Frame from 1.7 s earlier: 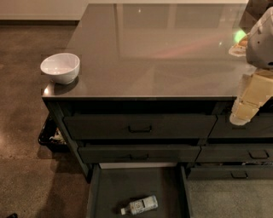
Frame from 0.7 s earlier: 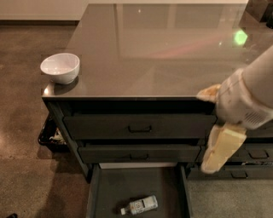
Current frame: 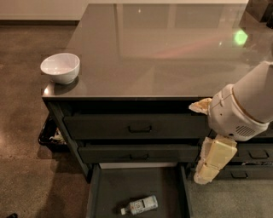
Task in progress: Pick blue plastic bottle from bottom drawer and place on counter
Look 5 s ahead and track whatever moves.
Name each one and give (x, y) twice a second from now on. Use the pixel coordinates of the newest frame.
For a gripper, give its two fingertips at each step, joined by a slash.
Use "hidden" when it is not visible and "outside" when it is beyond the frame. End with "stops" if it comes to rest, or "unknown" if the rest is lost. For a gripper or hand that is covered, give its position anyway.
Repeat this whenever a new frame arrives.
robot gripper: (200, 181)/(191, 107) (180, 200)/(174, 131) (163, 208)/(160, 145) (161, 208)/(159, 146) (160, 209)/(160, 153) (155, 204)/(158, 155) (153, 204)/(156, 158) (150, 210)/(155, 165) (146, 216)/(150, 177) (145, 216)/(148, 180) (142, 216)/(146, 184)

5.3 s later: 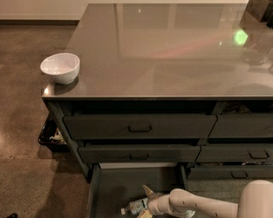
clear plastic bottle with blue-white label: (140, 206) (140, 206) (140, 206) (140, 206) (140, 206) (137, 204) (135, 201) (134, 200) (130, 199) (129, 193) (129, 190)
robot gripper: (138, 216)/(144, 186) (136, 216)/(144, 184) (137, 216)/(146, 183) (140, 216)/(149, 183) (143, 216)/(151, 186) (142, 213)/(149, 188) (142, 207)/(148, 190) (142, 207)/(146, 191) (140, 207)/(142, 189) (139, 200)/(141, 183) (140, 198)/(142, 180)

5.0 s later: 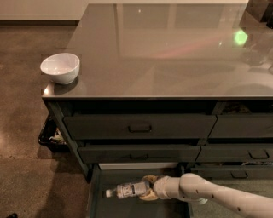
clear plastic bottle with blue-white label: (129, 190) (126, 180) (121, 166) (120, 162) (121, 158) (129, 126) (134, 87) (135, 59) (134, 55) (136, 55) (140, 54)
robot gripper: (140, 198)/(142, 180) (138, 189)/(141, 168) (134, 175)/(137, 151) (135, 171)/(138, 146) (137, 168)/(139, 142) (144, 138)/(149, 113) (151, 101)/(157, 75) (153, 74)/(162, 44) (153, 71)/(162, 41) (154, 70)/(163, 42) (155, 69)/(165, 44)

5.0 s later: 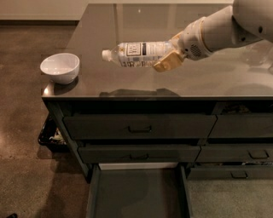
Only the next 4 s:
clear plastic bottle with blue-white label: (140, 54) (143, 56) (145, 57) (147, 61) (148, 65) (148, 66) (148, 66) (149, 67) (151, 72)
robot gripper: (155, 69)/(165, 44) (156, 70)/(166, 47) (157, 71)/(167, 50) (157, 74)/(167, 54) (157, 77)/(168, 59) (156, 78)/(167, 60) (156, 78)/(167, 60) (156, 79)/(167, 61) (152, 81)/(166, 65)

